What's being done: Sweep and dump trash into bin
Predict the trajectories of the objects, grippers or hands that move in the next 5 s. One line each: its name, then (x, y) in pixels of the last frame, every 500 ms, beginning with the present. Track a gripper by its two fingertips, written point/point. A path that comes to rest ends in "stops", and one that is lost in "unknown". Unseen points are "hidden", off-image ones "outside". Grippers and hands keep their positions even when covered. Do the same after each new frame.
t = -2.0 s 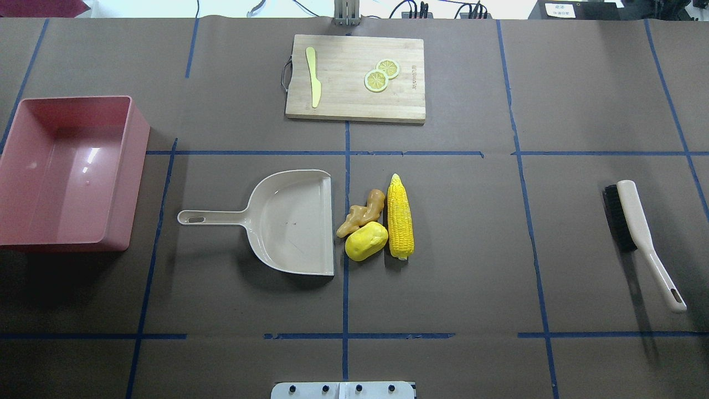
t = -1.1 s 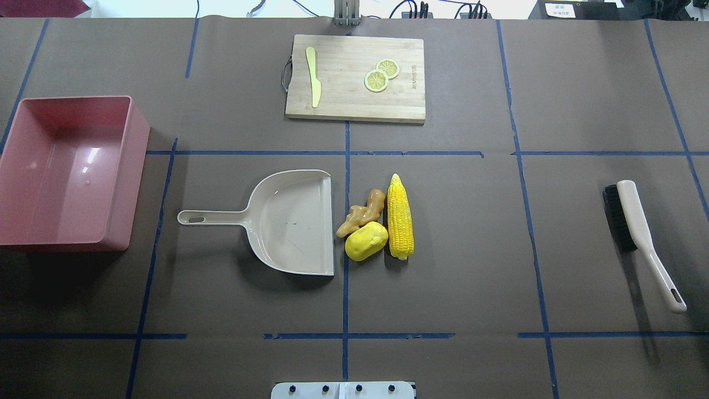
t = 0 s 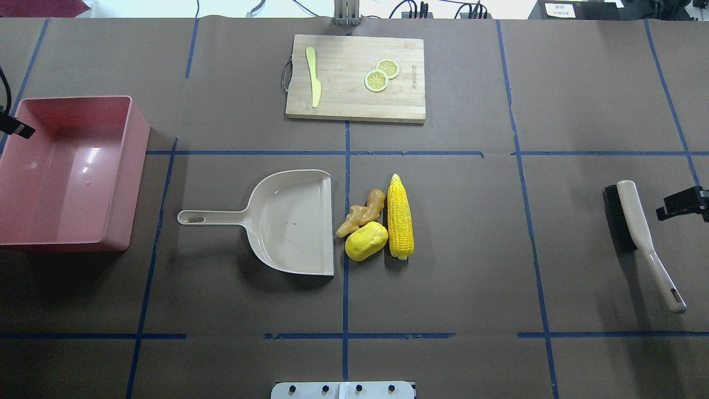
white brush with black bristles: (639, 235) (639, 235) (639, 235) (639, 235) (618, 221) (584, 199) (545, 180) (515, 183) (498, 198) (471, 217) (447, 227)
robot's left gripper: outside/(29, 134) (64, 101)/(89, 126) (108, 109)/(133, 132) (147, 129)/(168, 155) (186, 149)/(196, 184) (219, 179)/(222, 219) (220, 199)/(222, 238) (217, 208)/(218, 245) (218, 219)/(219, 233) (219, 212)/(219, 226) (219, 208)/(218, 222)
robot's right gripper: (657, 215)/(700, 216) (637, 251)/(680, 251) (635, 268)/(672, 267) (638, 278)/(664, 277) (635, 274)/(647, 273) (581, 242)/(592, 241) (547, 227)/(558, 226) (514, 230)/(525, 229) (497, 242)/(509, 241) (466, 261)/(478, 261) (442, 270)/(453, 271)

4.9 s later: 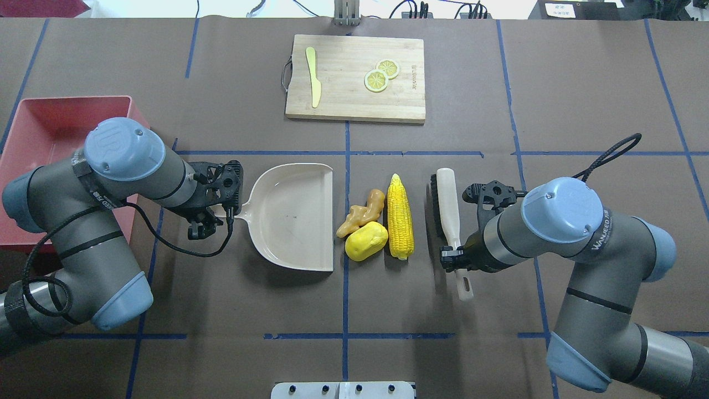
beige dustpan: (277, 216) (289, 217) (311, 218) (323, 212) (331, 204) (338, 191) (275, 125) (155, 98) (35, 71) (15, 100) (11, 103)
white brush with black bristles: (450, 225) (435, 233) (405, 236) (400, 222) (404, 203) (419, 175) (501, 141) (517, 139) (534, 138) stops
yellow corn cob: (400, 218) (400, 218) (381, 218) (370, 215) (362, 211) (358, 202) (298, 134) (171, 108) (45, 83) (11, 114) (59, 156)
tan ginger root: (362, 214) (362, 214) (351, 197) (345, 188) (342, 182) (339, 171) (273, 107) (149, 79) (25, 50) (6, 78) (21, 100)
yellow potato: (366, 241) (366, 241) (347, 248) (340, 242) (336, 231) (334, 217) (274, 153) (148, 130) (22, 107) hidden (1, 147)
robot's left gripper: (219, 208)/(218, 222) (229, 207)/(228, 221) (249, 209)/(248, 224) (264, 207)/(262, 221) (271, 201)/(271, 215) (275, 194)/(276, 208) (210, 136)/(213, 150) (52, 91)/(55, 105) outside outside outside
robot's right gripper: (445, 269)/(457, 269) (430, 277)/(442, 278) (402, 283)/(414, 283) (364, 283)/(376, 283) (366, 267)/(378, 268) (402, 228)/(414, 230) (483, 190)/(495, 194) (520, 187)/(532, 189) stops

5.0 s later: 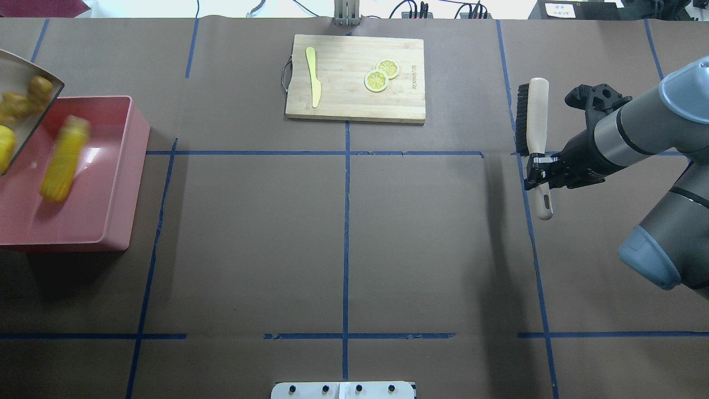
beige dustpan: (11, 102) (11, 98) (16, 66) (117, 72) (219, 140) (270, 205) (287, 240) stops
white brush with black bristles: (535, 139) (534, 139) (538, 139) (559, 135) (570, 133) (572, 133) (574, 133) (573, 133) (613, 171) (660, 223) (647, 225)
yellow corn cob: (64, 158) (111, 165) (116, 167) (116, 167) (116, 167) (116, 167) (116, 167) (116, 167) hidden (116, 167) (116, 167)
tan ginger root: (22, 101) (68, 144) (74, 150) (74, 150) hidden hidden (74, 150) (74, 150) hidden (74, 150) (74, 150)
yellow potato: (1, 147) (35, 186) (39, 192) (39, 192) hidden hidden (39, 192) (39, 192) hidden (39, 192) (39, 192)
robot's left gripper: outside outside outside (21, 32)/(18, 50) (165, 126)/(163, 142) (209, 196)/(206, 211) (226, 227)/(224, 242) (226, 225)/(224, 245) (187, 164)/(186, 209) (99, 102)/(110, 148) (84, 93)/(97, 139)
robot's right gripper: (521, 188)/(533, 190) (521, 188)/(532, 190) (522, 188)/(534, 190) (545, 184)/(558, 186) (555, 184)/(567, 186) (557, 183)/(569, 185) (559, 183)/(571, 185) (557, 183)/(569, 185) (606, 221)/(619, 222) (656, 269)/(669, 270) (652, 271)/(664, 271)

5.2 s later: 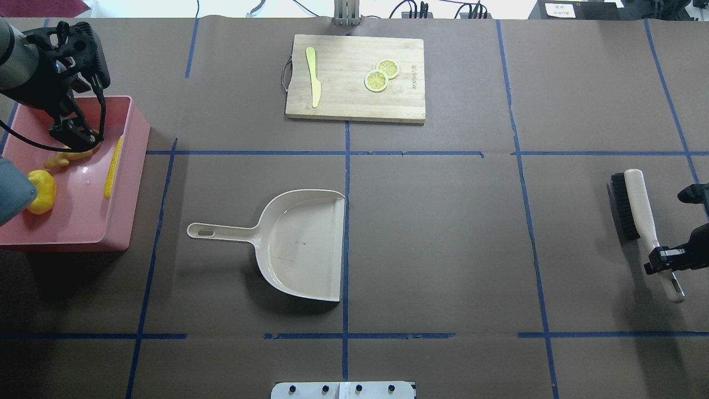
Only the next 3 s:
robot's left gripper: (85, 93)/(97, 139) (81, 90)/(94, 137) outside/(6, 110) outside outside outside outside
robot's right gripper: (646, 271)/(658, 270) (636, 267)/(664, 267) (687, 211)/outside outside outside stops

